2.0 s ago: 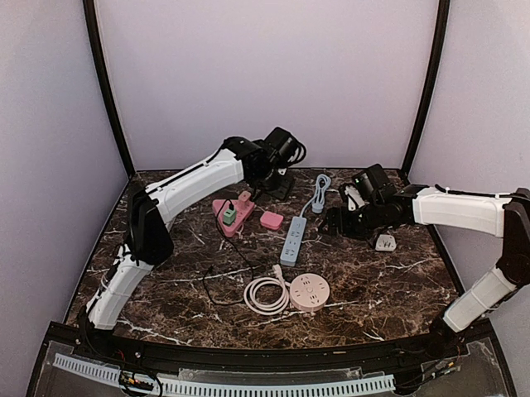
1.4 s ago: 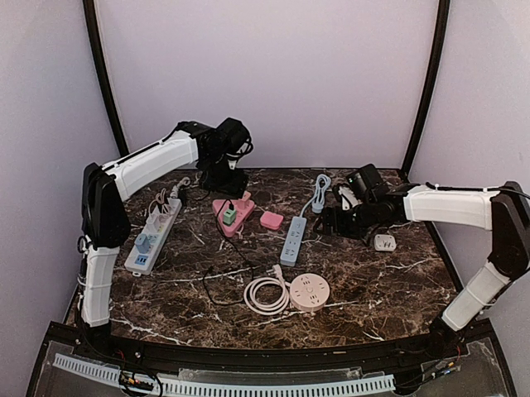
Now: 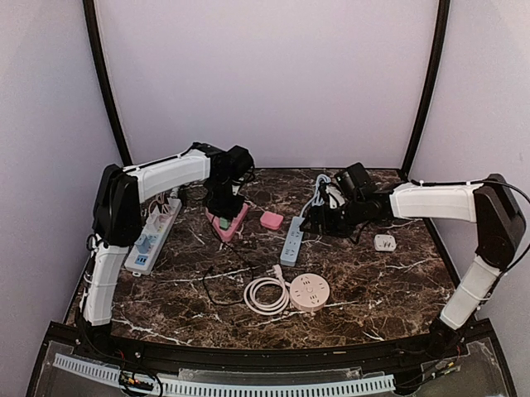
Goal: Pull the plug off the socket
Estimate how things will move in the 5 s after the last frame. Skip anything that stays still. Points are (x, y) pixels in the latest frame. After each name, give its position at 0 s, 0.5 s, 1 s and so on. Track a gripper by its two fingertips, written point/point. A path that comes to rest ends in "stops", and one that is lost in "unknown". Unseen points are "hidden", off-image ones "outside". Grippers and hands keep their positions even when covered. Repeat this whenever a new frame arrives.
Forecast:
pink triangular socket: (228, 221) (227, 234) (230, 238) (233, 237) (234, 235) (235, 235) (237, 235) stops
green plug with black cable: (224, 221) (221, 236) (224, 243) (227, 242) (227, 242) (221, 235) (202, 243) (184, 270) (176, 282) (180, 283) (162, 299)
robot's left gripper: (224, 218)/(231, 220) (217, 234)/(225, 235) (222, 240)/(230, 239) (227, 239)/(234, 237) (225, 240)/(232, 238) (220, 228)/(227, 225) (194, 242)/(202, 240) (170, 274)/(179, 274) (171, 276)/(186, 276) (180, 272)/(200, 271) (195, 263)/(215, 259)
robot's right gripper: (301, 229)/(322, 233) (259, 228)/(278, 233) (240, 237)/(256, 244) (238, 233)/(247, 239) (240, 233)/(245, 236) (243, 232)/(249, 235) (244, 232)/(250, 235) stops

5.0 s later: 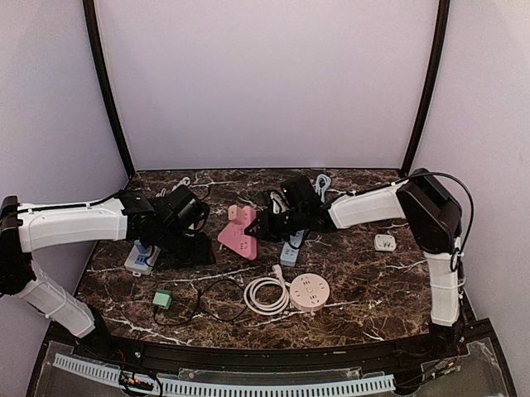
pink triangular socket: (240, 236) (241, 236) (240, 239) (237, 240) (234, 239) (229, 237) (225, 235) (223, 232) (239, 228) (234, 227) (231, 225)
small pink plug: (234, 213) (234, 216) (232, 221) (230, 224) (227, 222) (224, 220) (221, 219) (219, 215) (219, 218) (216, 223) (212, 240)
robot's left gripper: (194, 264)/(215, 261) (196, 240)/(216, 232) (214, 223)/(233, 214) (222, 223)/(236, 217) (226, 223)/(233, 220) (223, 222)/(230, 219) (221, 219)/(228, 217) (219, 217)/(227, 215) (221, 219)/(229, 217) (215, 220)/(223, 218) (211, 237)/(219, 235)
robot's right gripper: (248, 232)/(254, 235) (248, 234)/(254, 236) (244, 239)/(251, 241) (243, 241)/(249, 243) (240, 238)/(246, 239) (237, 236)/(243, 238) (235, 234)/(241, 236) (233, 232)/(239, 234) (251, 227)/(257, 229) (241, 226)/(246, 228) (238, 218)/(247, 225)

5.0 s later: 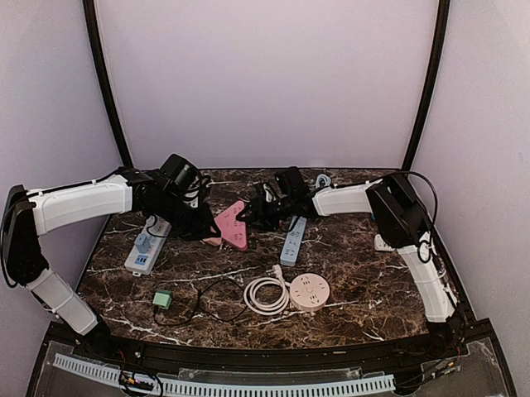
small pink plug: (212, 240) (211, 241) hidden hidden (207, 258) stops
white power strip with pastel sockets: (154, 236) (154, 236) (154, 236) (154, 236) (154, 236) (154, 236) (154, 236) (154, 236) (154, 236) (157, 236) (166, 237)
light blue plug: (142, 243) (142, 243) (142, 243) (142, 243) (142, 243) (142, 243) (142, 243) (142, 243) (142, 243) (147, 244) (160, 246)
robot's left gripper: (211, 237)/(219, 235) (210, 239)/(218, 237) (209, 246)/(218, 247) (207, 248)/(216, 252) (204, 253)/(214, 258) (207, 253)/(223, 262) (200, 229)/(224, 234) (138, 231)/(164, 228) (131, 236)/(148, 231) (141, 241)/(151, 238) (160, 244)/(168, 242)
robot's right gripper: (238, 218)/(247, 225) (244, 214)/(261, 224) (271, 189)/(296, 195) (301, 194)/(328, 202) (301, 196)/(327, 203) (301, 197)/(327, 204) (300, 200)/(327, 207) (298, 202)/(323, 209) (297, 202)/(321, 209) (295, 205)/(320, 212) (289, 210)/(312, 217)

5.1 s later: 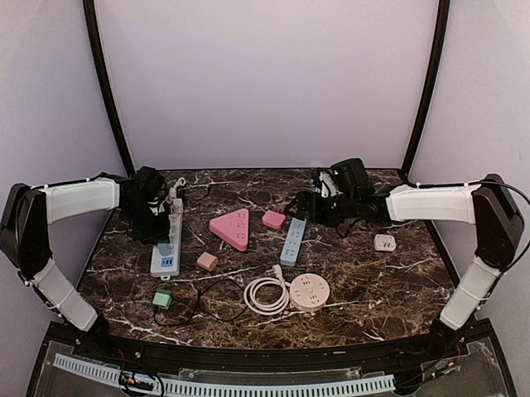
white power strip with pastel sockets: (168, 237) (180, 245) (188, 254) (191, 260) stops
light blue plug: (163, 246) (177, 256) (185, 266) (188, 268) (191, 258) (168, 245) (149, 218) (151, 217) (157, 225) (160, 228) (160, 228)
white charger with thin cable: hidden (180, 232) (185, 237) (188, 241) hidden (187, 241) stops
black plug: (170, 209) (178, 215) (185, 222) (187, 227) stops
robot's left gripper: (161, 244)/(169, 242) (173, 251)/(181, 248) (182, 263)/(190, 260) (183, 270)/(191, 266) (186, 255)/(194, 252) (166, 242)/(174, 239) (142, 214)/(148, 208) (147, 216)/(151, 209) (151, 225)/(155, 217) (147, 237)/(154, 223) (150, 236)/(164, 223)
robot's right gripper: (285, 211)/(308, 218) (231, 227)/(252, 229) (203, 248)/(205, 249) (193, 262)/(193, 262) (195, 263)/(196, 263) (197, 263)/(197, 263) (201, 231)/(204, 231) (243, 217)/(254, 216) (253, 213)/(265, 212) (253, 213)/(265, 213) (249, 220)/(264, 219)

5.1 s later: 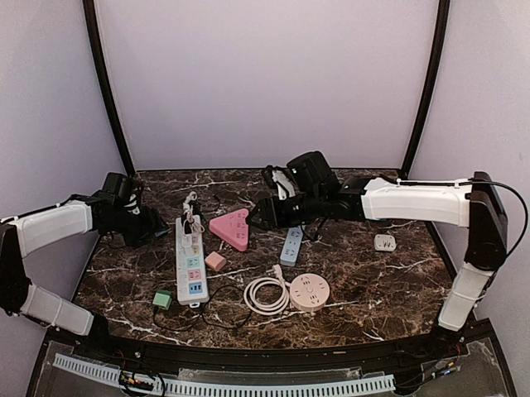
white charger with thin cable: (187, 241) (187, 241) (187, 241) (187, 243) (188, 247) (189, 250) (188, 246) (182, 229) (162, 199) (169, 195) (171, 201)
robot's left gripper: (152, 239)/(169, 227) (172, 240)/(193, 234) (179, 240)/(195, 238) (185, 243)/(193, 242) (186, 245)/(195, 244) (187, 246)/(196, 245) (188, 242)/(197, 241) (176, 222)/(185, 219) (157, 192)/(164, 188) (173, 187)/(178, 182) (168, 200)/(175, 194)
robot's right gripper: (247, 221)/(263, 220) (242, 224)/(264, 223) (238, 228)/(258, 228) (222, 237)/(234, 239) (200, 255)/(201, 255) (196, 264)/(197, 264) (197, 264)/(198, 264) (200, 261)/(200, 261) (205, 214)/(217, 215) (236, 215)/(262, 211) (247, 214)/(274, 211)

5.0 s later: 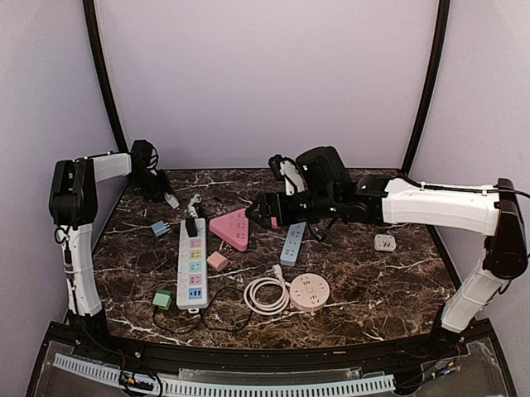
green plug with black cable: (162, 299) (162, 299) (162, 299) (162, 299) (162, 299) (162, 299) (162, 299) (163, 305) (165, 310) stops
white power strip with pastel sockets: (192, 264) (192, 264) (192, 264) (192, 264) (192, 264) (192, 266) (191, 269) (192, 277) (193, 283) stops
black plug: (191, 227) (191, 227) (191, 227) (191, 227) (191, 227) (191, 229) (191, 232) (193, 239) (193, 244) (194, 243) (198, 237)
robot's left gripper: (168, 199)/(175, 194) (159, 208)/(174, 197) (154, 199)/(177, 188) (170, 213)/(196, 207) (180, 218)/(197, 217) (188, 223)/(197, 223) (190, 228)/(197, 227) (191, 240)/(199, 239) (191, 240)/(199, 239) (190, 238)/(199, 238) (193, 230)/(201, 229)
robot's right gripper: (247, 214)/(274, 211) (245, 217)/(273, 213) (243, 224)/(271, 220) (241, 225)/(269, 222) (241, 226)/(268, 223) (233, 235)/(259, 232) (208, 236)/(223, 237) (198, 258)/(199, 258) stops

